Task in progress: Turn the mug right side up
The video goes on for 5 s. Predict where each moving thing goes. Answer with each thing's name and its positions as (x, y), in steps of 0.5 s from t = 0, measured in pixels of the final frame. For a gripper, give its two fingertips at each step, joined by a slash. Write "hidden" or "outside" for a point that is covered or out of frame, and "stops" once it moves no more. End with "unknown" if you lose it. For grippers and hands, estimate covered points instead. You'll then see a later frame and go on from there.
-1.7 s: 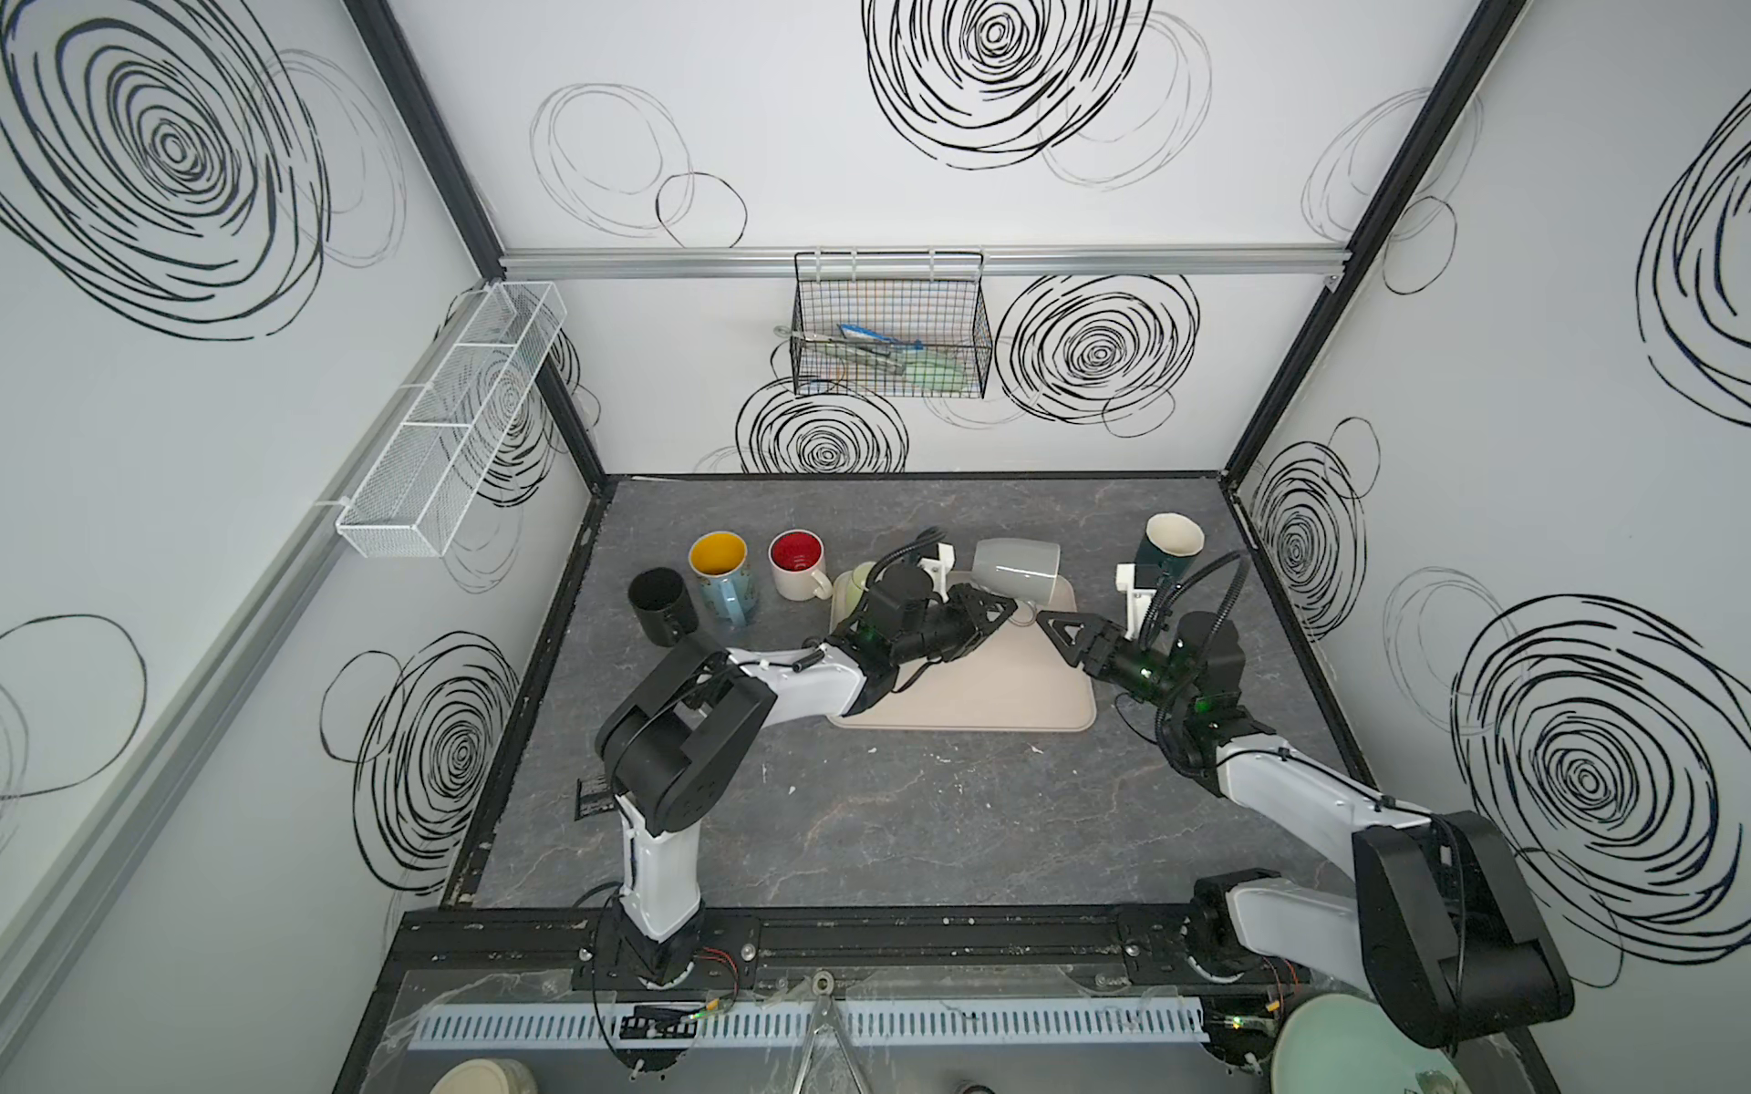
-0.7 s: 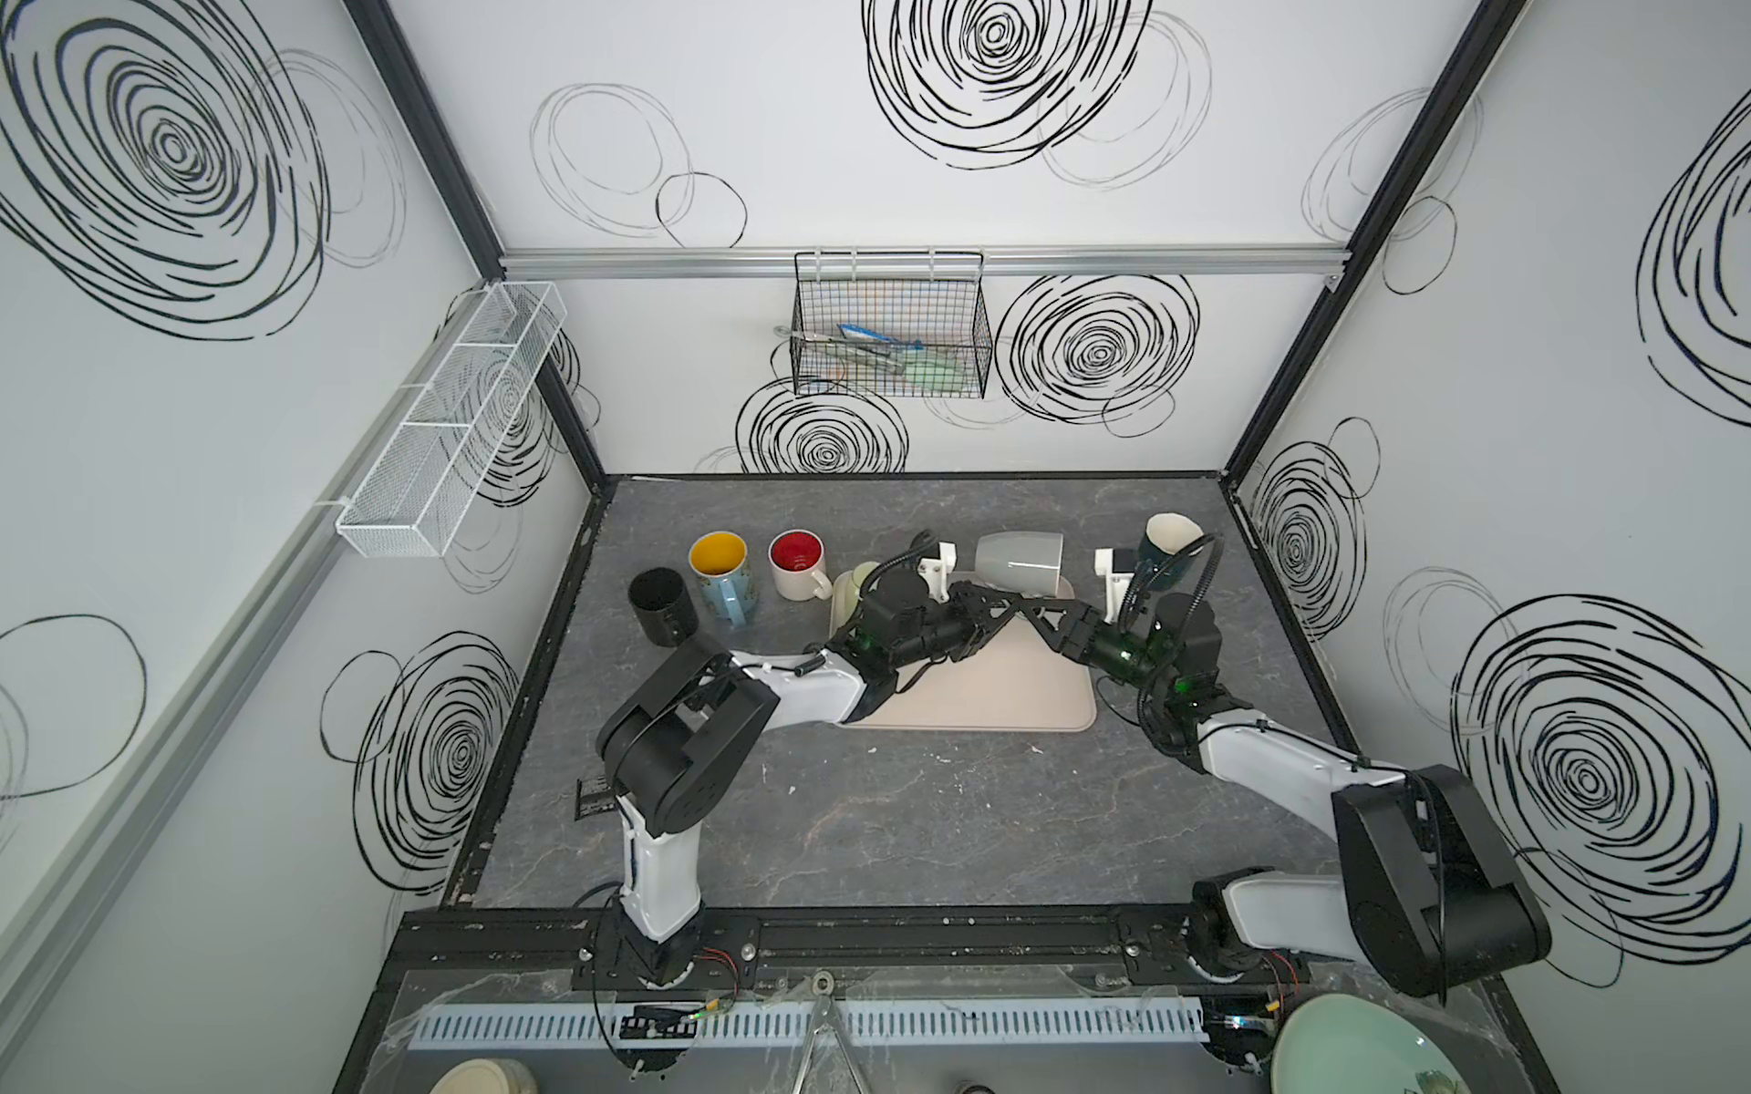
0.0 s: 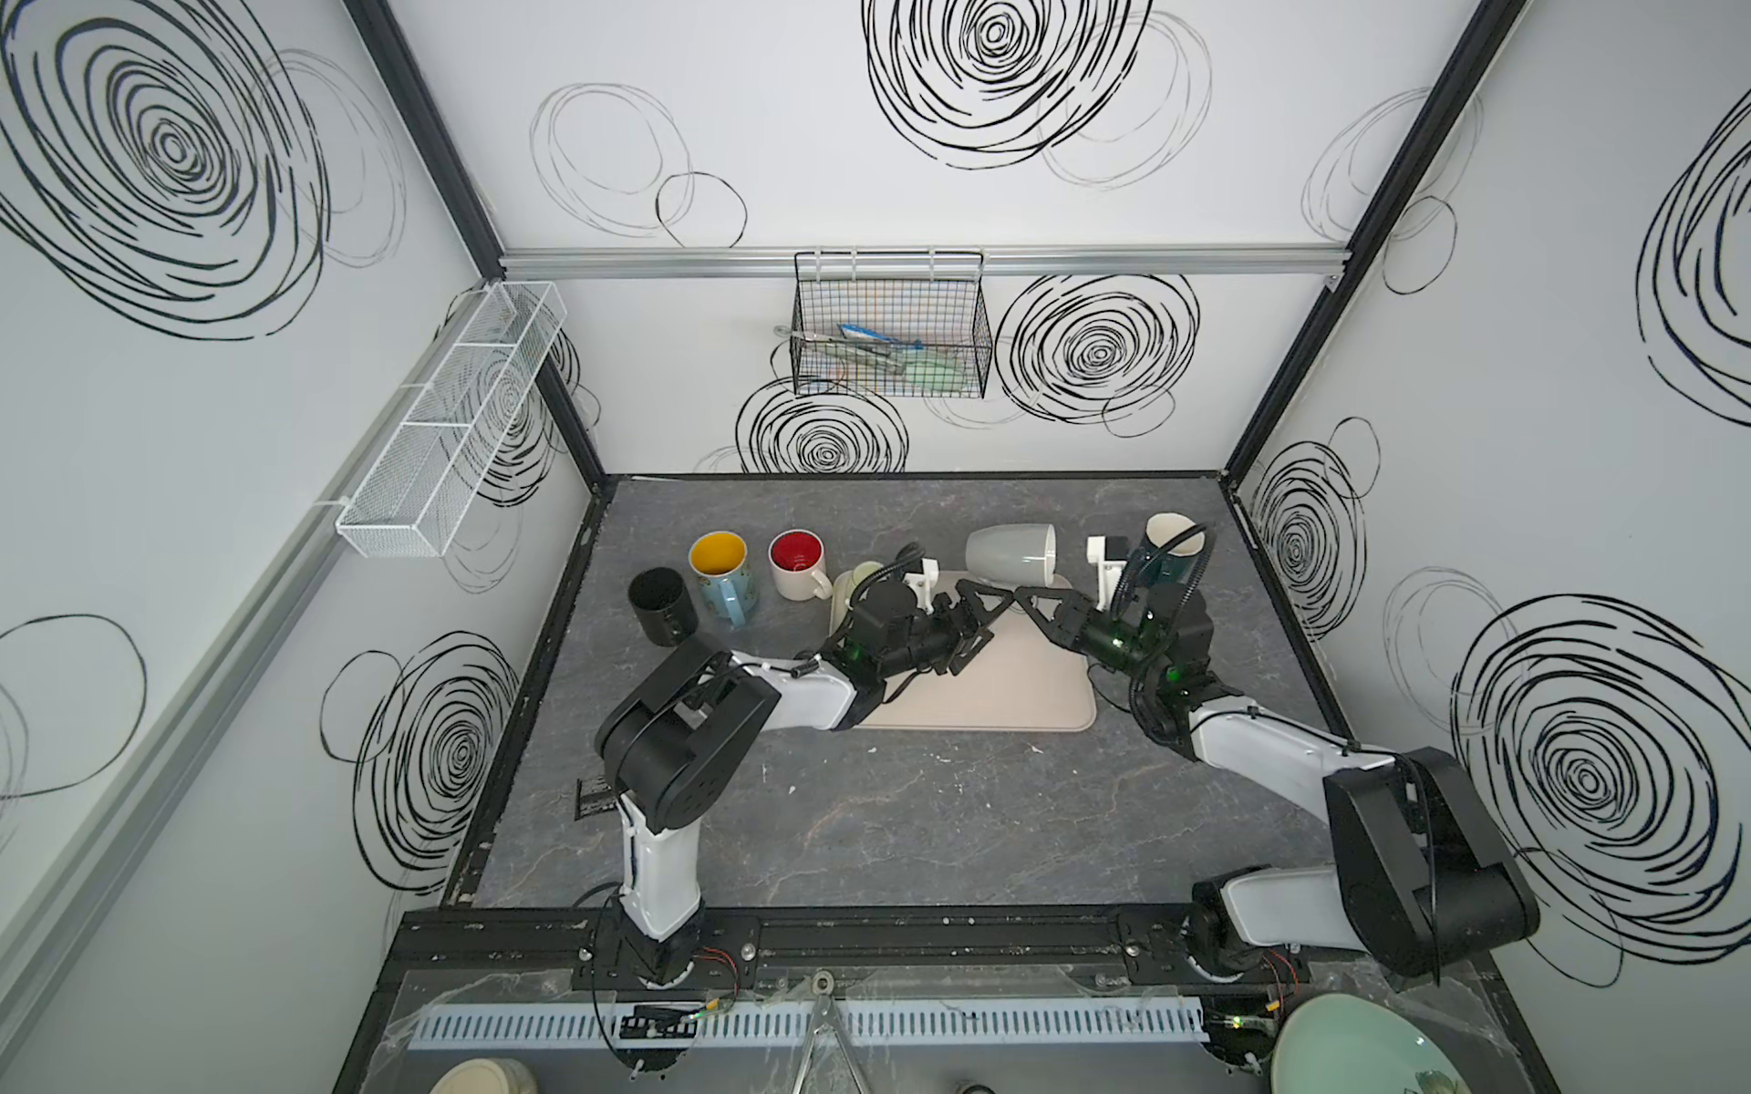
grey mug: (1012, 555) (1023, 568) (1034, 580) (1067, 591) (1100, 558) (1118, 543) (1136, 528) (1140, 516) (1128, 515) (1122, 521) (1114, 524)
left gripper: (963, 583)/(1015, 596) (982, 584)/(1016, 595) (1001, 585)/(1018, 593) (971, 588)/(988, 596) (930, 602)/(944, 610) (913, 622)/(920, 648) (896, 642)/(895, 686) (887, 655)/(882, 708) stops
right gripper: (1018, 588)/(1018, 596) (1026, 598)/(1026, 606) (1034, 607)/(1034, 615) (1059, 615)/(1059, 624) (1092, 583)/(1094, 593) (1102, 567)/(1105, 579) (1113, 551)/(1115, 564) (1113, 536)/(1117, 550) (1104, 530)/(1110, 544) stops

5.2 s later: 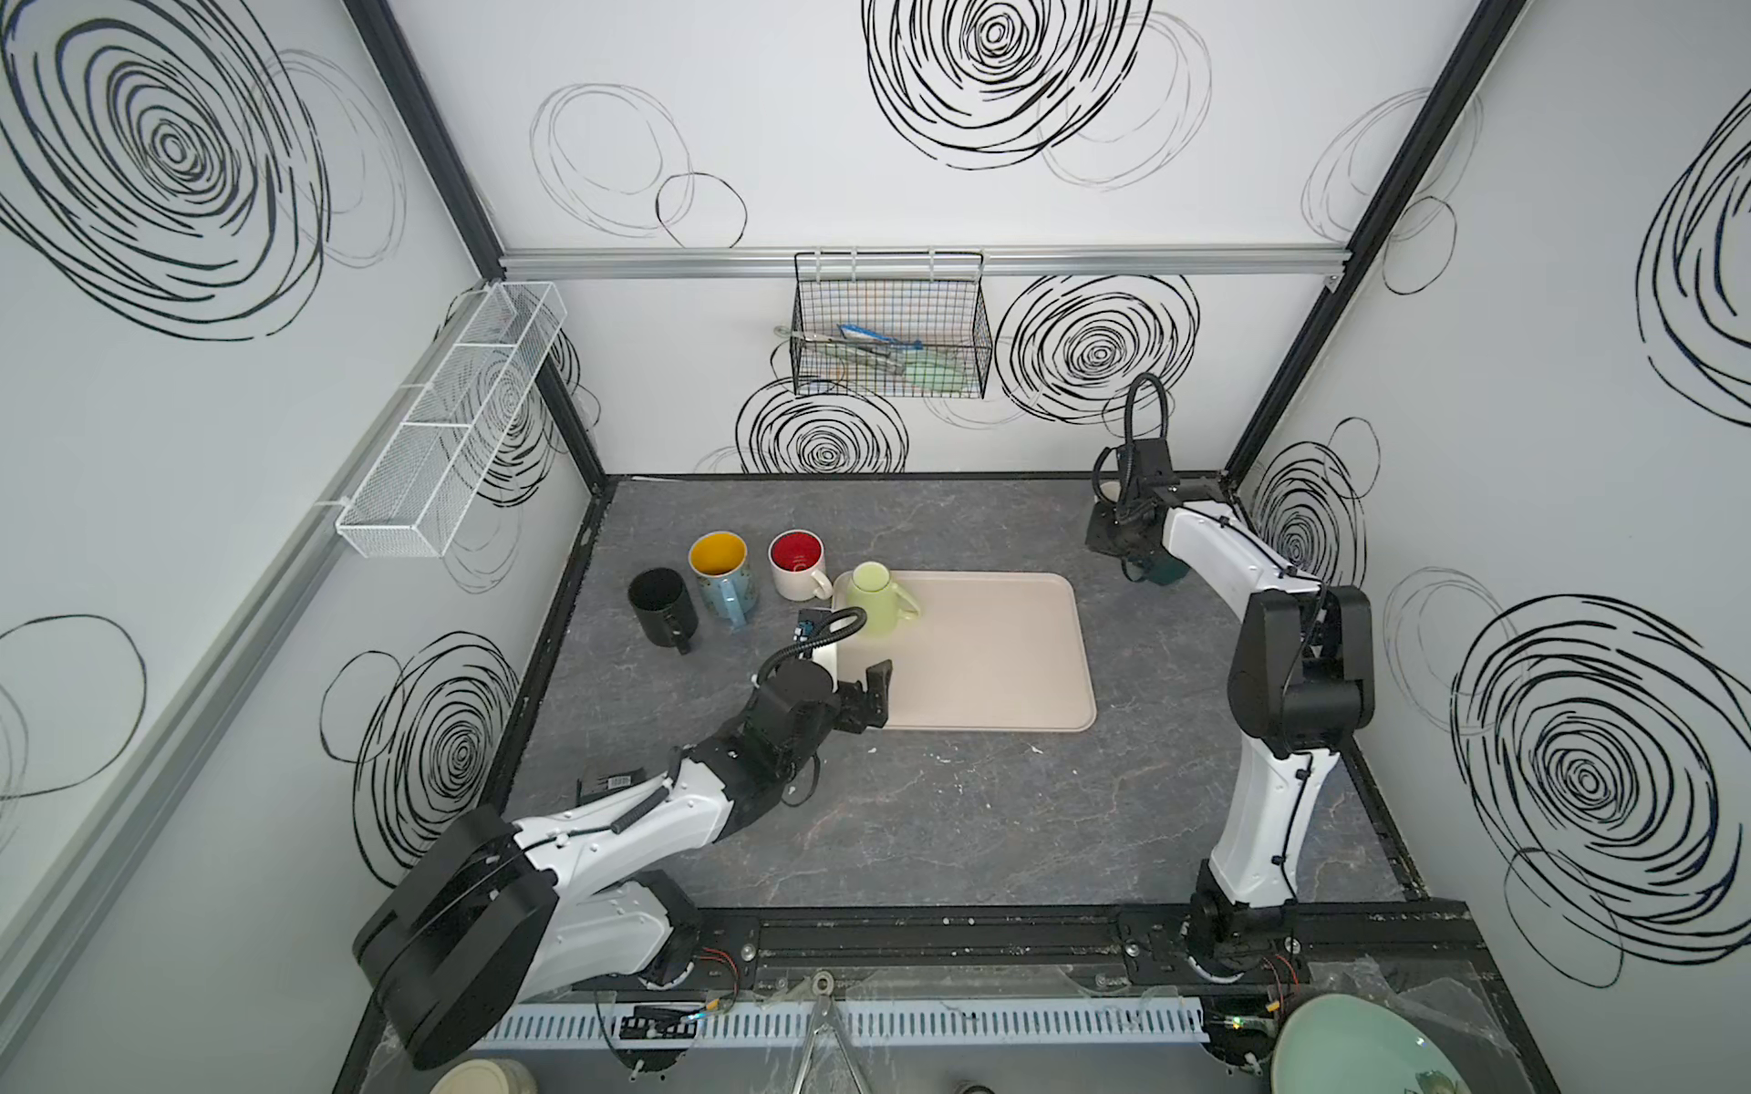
light green mug: (873, 599) (873, 599) (873, 599) (873, 599) (873, 599) (873, 599) (872, 599) (869, 599) (869, 598) (882, 601) (898, 629)
left gripper: (889, 659)/(886, 711) (892, 659)/(886, 711) (891, 659)/(886, 710) (878, 659)/(877, 709) (854, 665)/(854, 715) stops
right gripper: (1089, 533)/(1094, 547) (1078, 536)/(1086, 550) (1052, 516)/(1048, 552) (998, 540)/(991, 572) (933, 584)/(925, 608) (911, 599)/(904, 625) (904, 593)/(899, 618) (899, 593)/(894, 615) (897, 596)/(892, 618) (903, 610)/(897, 632) (909, 638)/(901, 657)

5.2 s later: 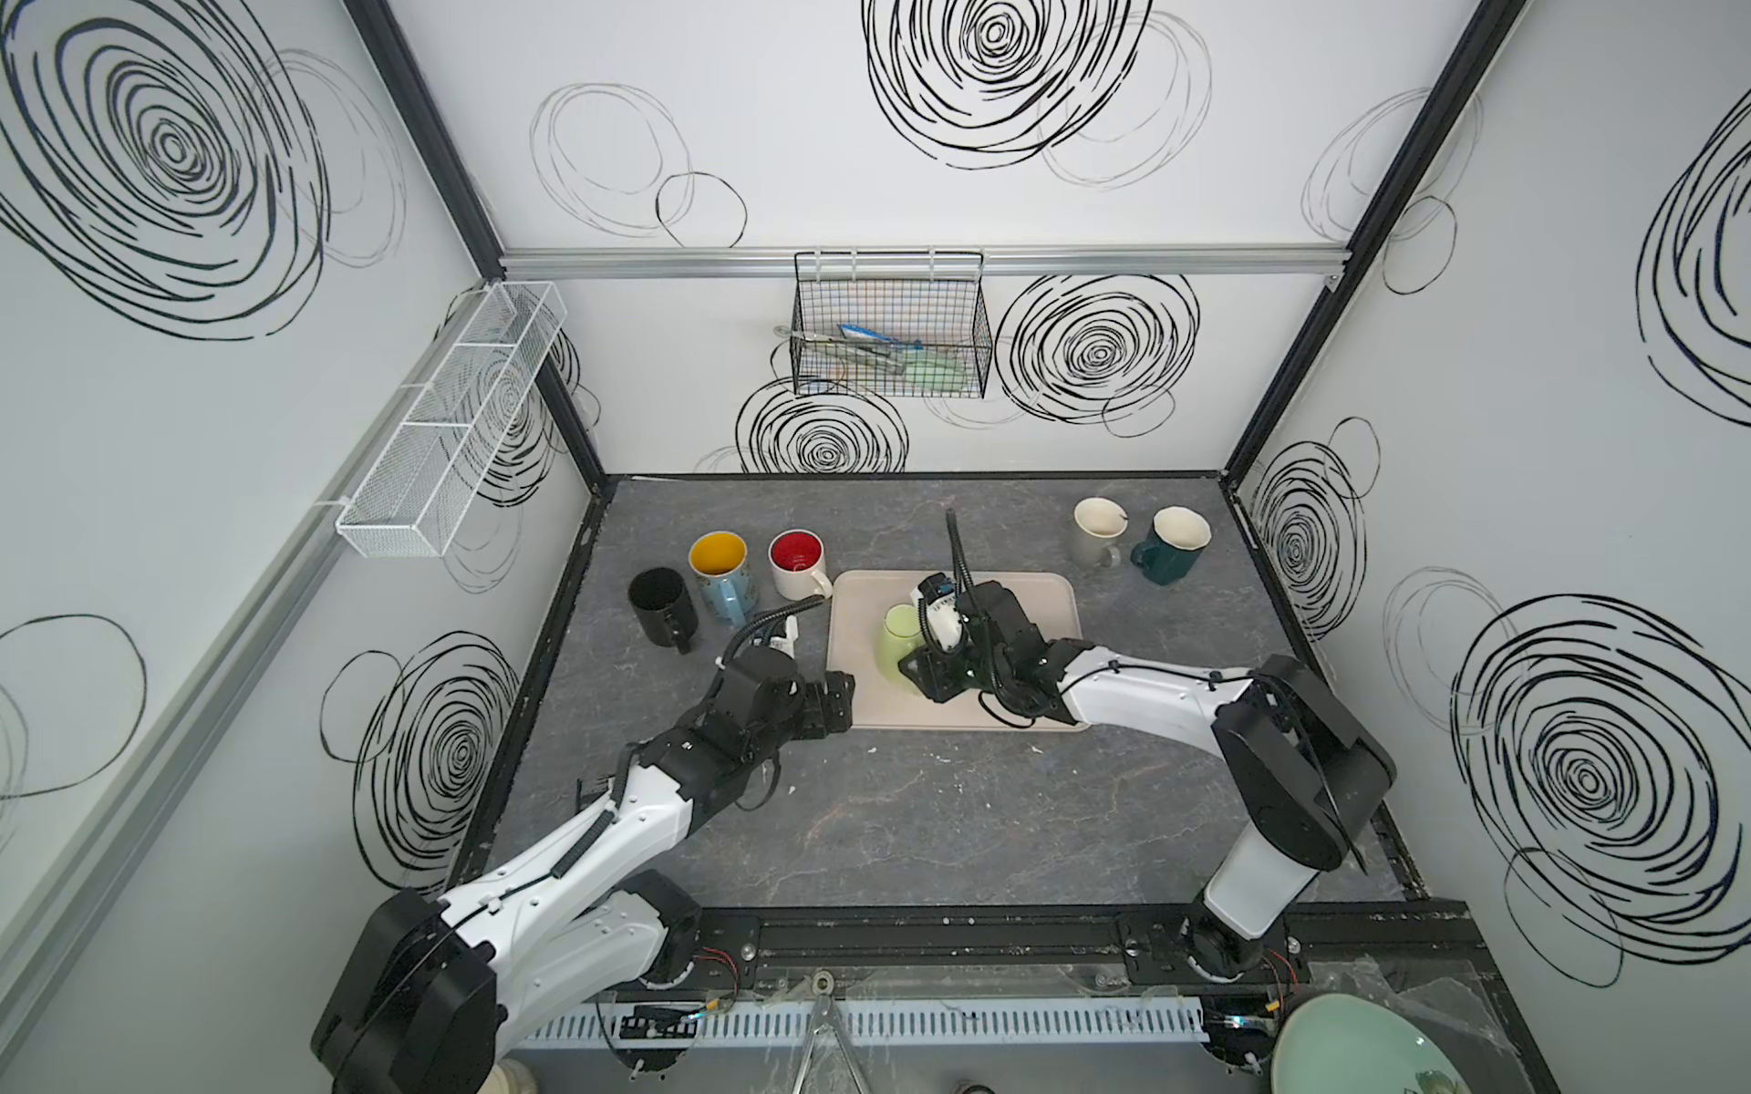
left gripper: (854, 676)/(851, 722) (859, 670)/(856, 717) (906, 659)/(900, 706) (929, 658)/(929, 701) (923, 651)/(923, 690) (914, 639)/(912, 680) (913, 630)/(910, 671) (914, 628)/(908, 667) (915, 627)/(909, 666) (916, 622)/(913, 660) (918, 615)/(918, 654)
right gripper: (908, 648)/(897, 665) (906, 645)/(892, 659) (960, 635)/(985, 673) (1021, 654)/(1042, 702) (1046, 665)/(1062, 720) (1047, 669)/(1064, 725) (1048, 672)/(1064, 729) (1048, 673)/(1064, 730) stops

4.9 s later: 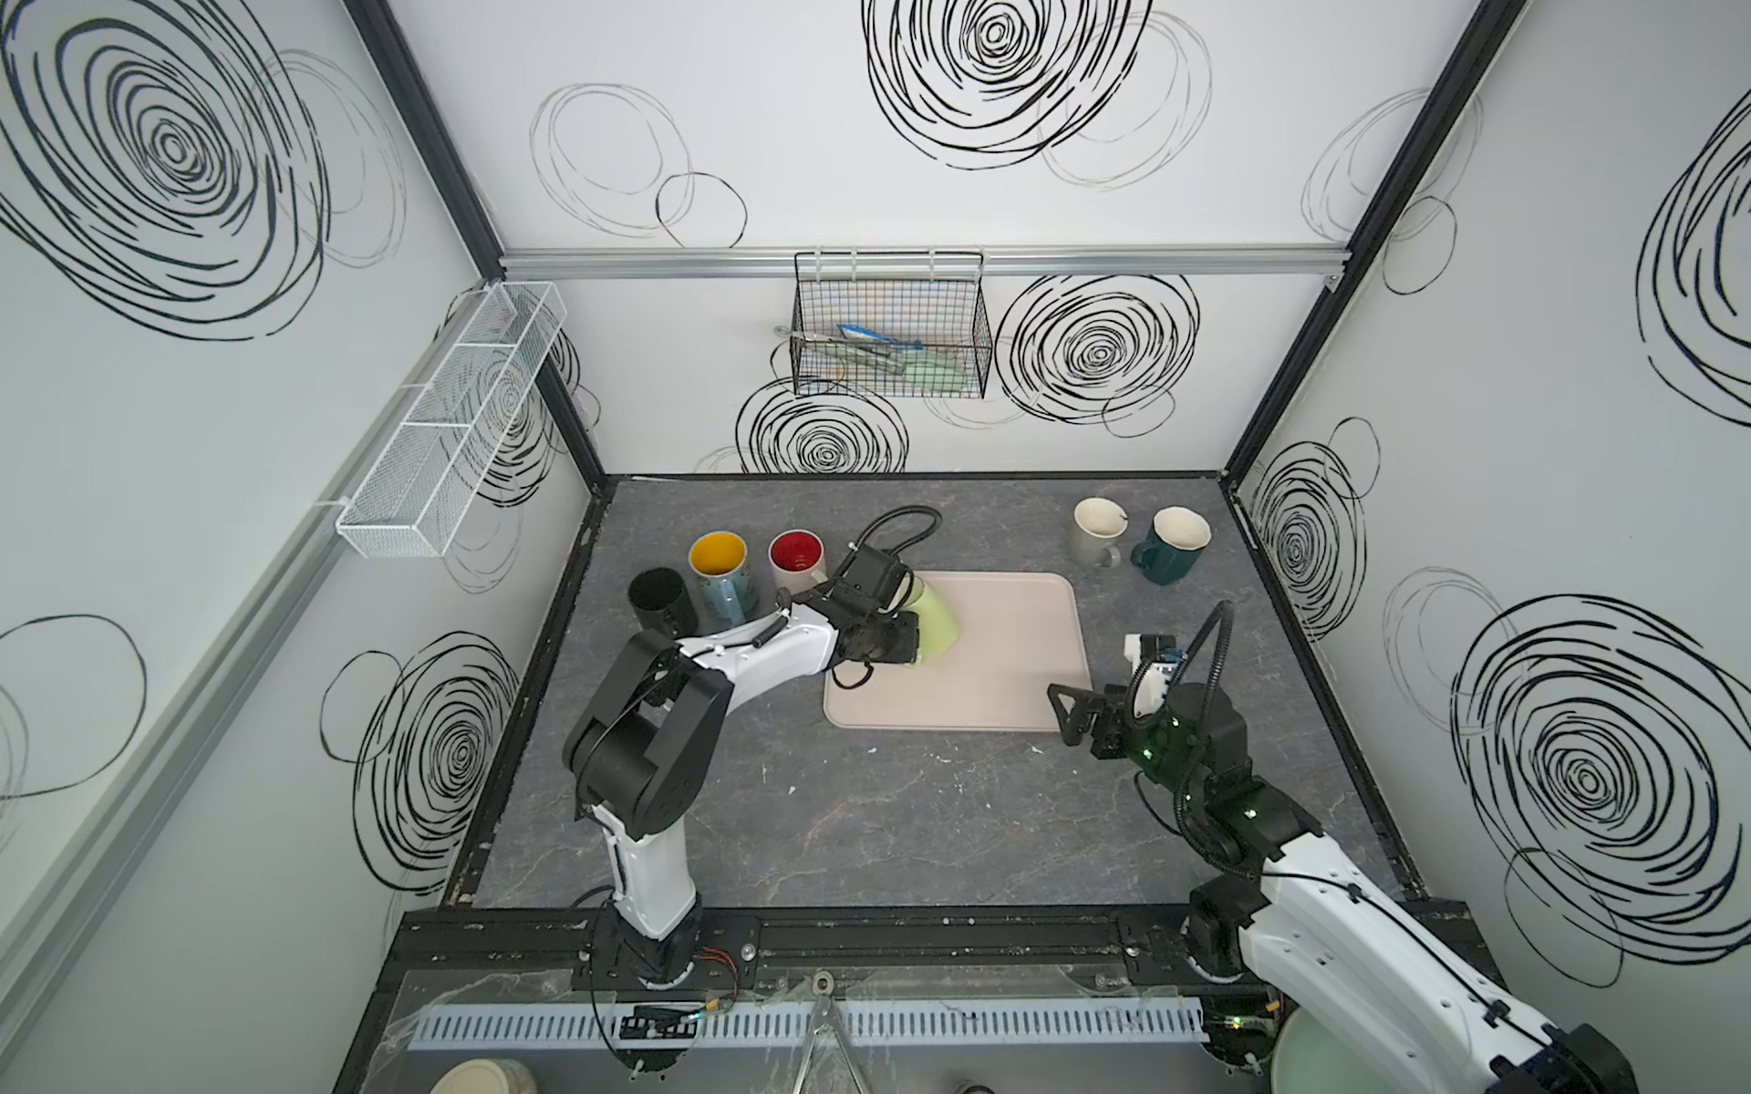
light green mug: (925, 618) (938, 623) (952, 607) (981, 587) (999, 573) stops
left gripper: (916, 615)/(916, 654) (923, 613)/(923, 654) (932, 604)/(941, 637) (959, 597)/(972, 619) (981, 593)/(991, 608) (988, 588)/(996, 602) (985, 593)/(994, 604) (987, 583)/(993, 593) (992, 583)/(998, 594) (981, 582)/(1008, 593) (961, 578)/(1005, 589)
right gripper: (1048, 686)/(1067, 741) (1039, 695)/(1063, 748) (1030, 692)/(1058, 746) (1024, 681)/(1056, 739) (1022, 656)/(1054, 716) (1015, 629)/(1048, 689) (1017, 609)/(1046, 666) (1011, 600)/(1041, 655) (1008, 596)/(1026, 629) (1010, 593)/(1016, 608) (1018, 597)/(1020, 608)

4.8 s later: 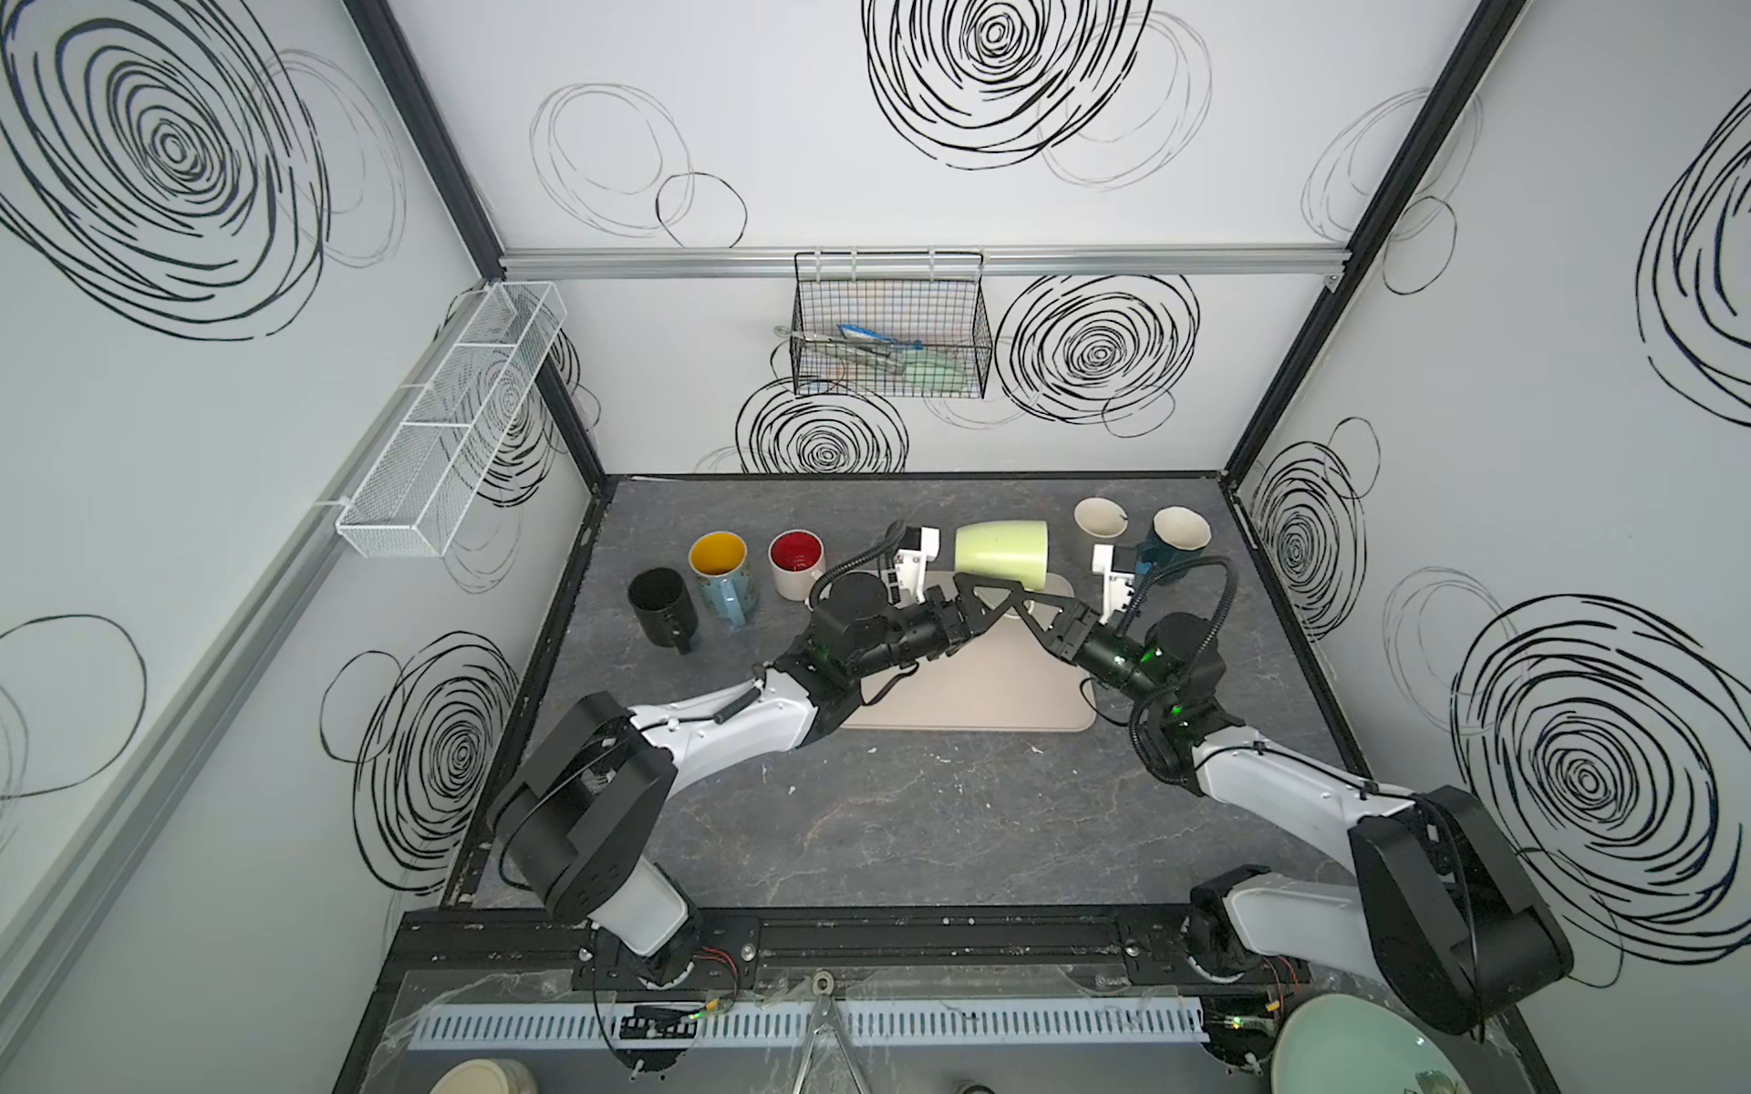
light green mug: (1001, 555) (1015, 572) hidden hidden hidden hidden hidden hidden hidden (1234, 566) (1234, 566)
left gripper: (958, 577)/(1018, 588) (966, 580)/(985, 591) (945, 595)/(962, 606) (924, 611)/(939, 622) (903, 626)/(916, 637) (902, 624)/(916, 635) (900, 624)/(914, 635) (895, 624)/(909, 635) (879, 617)/(886, 642) (824, 610)/(836, 644) (720, 614)/(766, 630)
right gripper: (1015, 593)/(1018, 604) (1023, 602)/(1023, 613) (1084, 601)/(1086, 612) (1146, 600)/(1149, 611) (1207, 599)/(1212, 610) (1209, 575)/(1215, 586) (1209, 564)/(1215, 575) (1199, 560)/(1211, 575) (1184, 560)/(1204, 578) (1166, 583)/(1200, 593) (1157, 623)/(1213, 617)

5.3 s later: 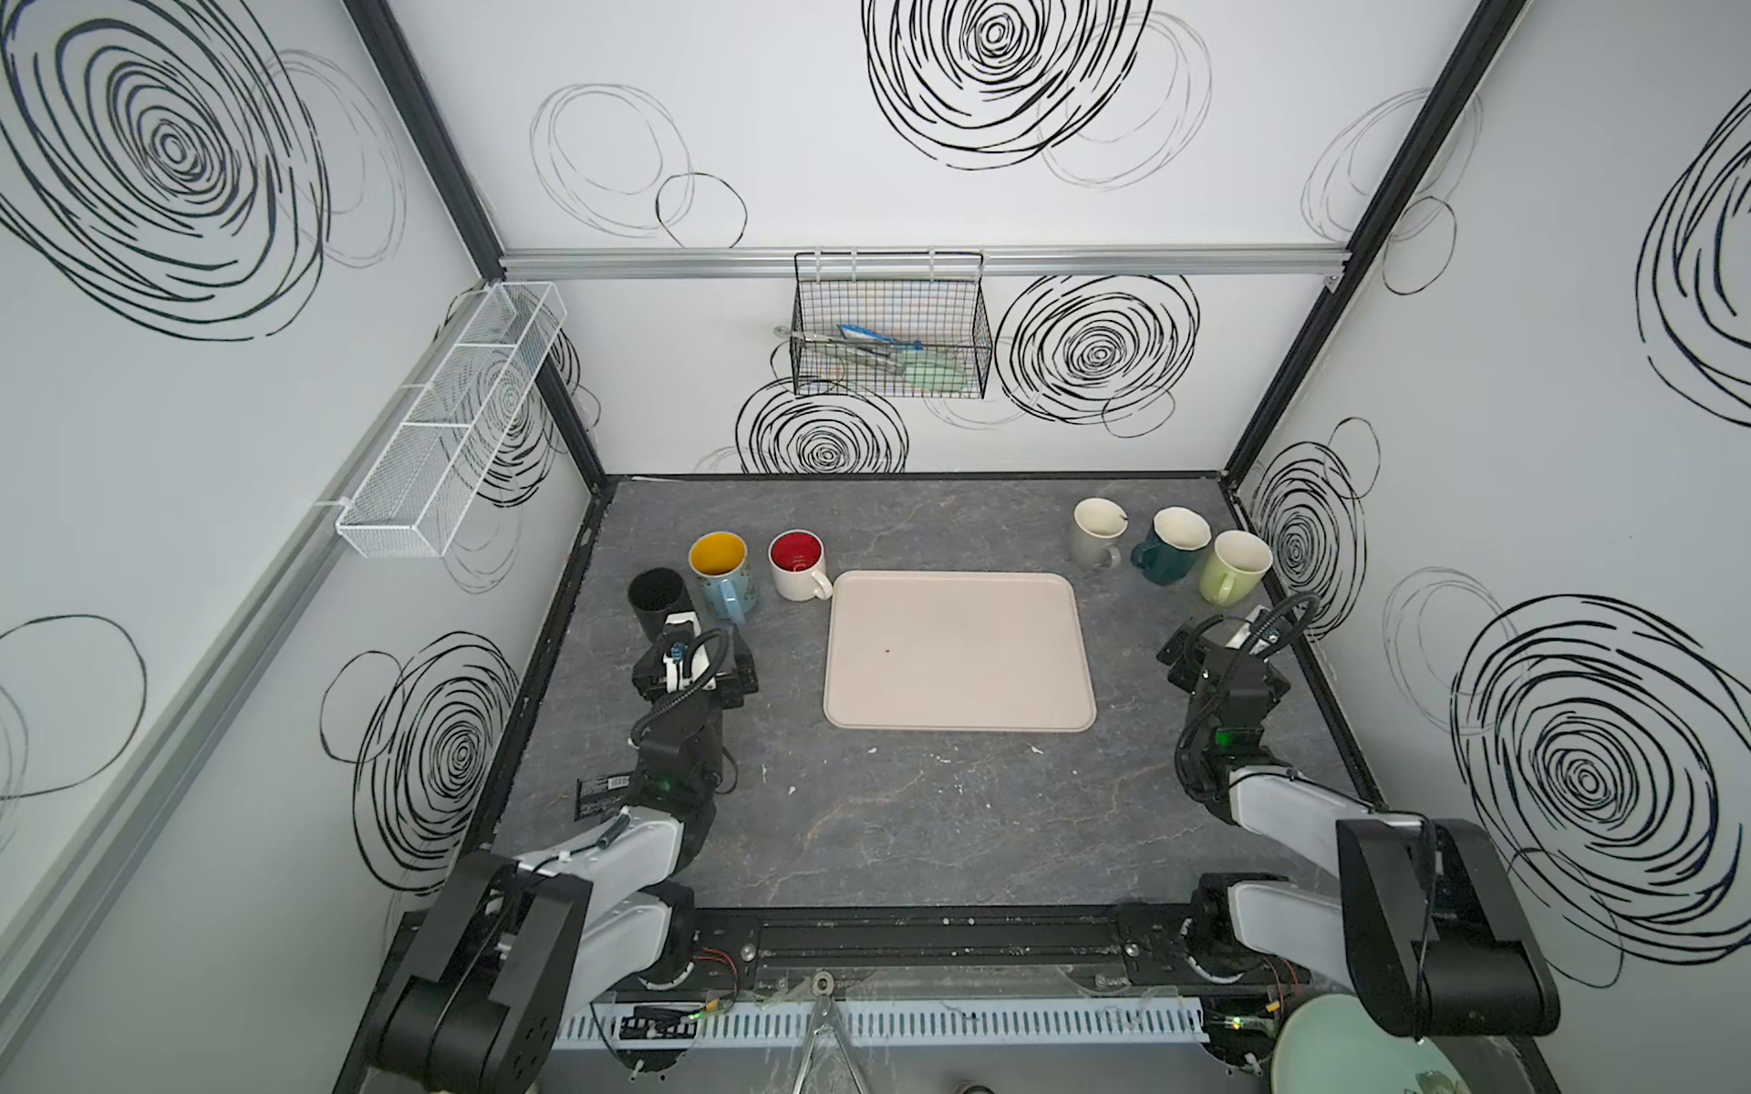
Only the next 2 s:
right gripper: (1168, 637)/(1231, 626) (1176, 626)/(1255, 636) stops

